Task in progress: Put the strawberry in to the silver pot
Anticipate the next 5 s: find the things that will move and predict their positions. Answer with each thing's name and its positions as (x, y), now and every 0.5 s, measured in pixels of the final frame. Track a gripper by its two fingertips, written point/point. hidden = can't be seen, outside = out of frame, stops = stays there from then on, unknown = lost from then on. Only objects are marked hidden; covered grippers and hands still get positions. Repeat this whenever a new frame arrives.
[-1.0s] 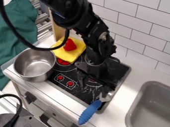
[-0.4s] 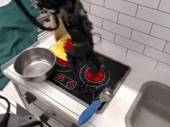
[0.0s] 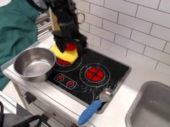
red toy strawberry: (70, 45) (70, 45) (70, 45) (69, 43) (70, 42) (71, 44) (70, 44) (70, 44) (70, 45) (63, 44) (44, 57)
black robot gripper: (62, 52)/(80, 56) (59, 44)/(76, 48) (57, 45)/(73, 49) (58, 47)/(71, 51) (61, 51)/(65, 52) (62, 46)/(68, 47) (62, 42)/(74, 45) (62, 46)/(75, 49) (62, 47)/(75, 51) (55, 46)/(70, 50) (37, 59)/(52, 64)

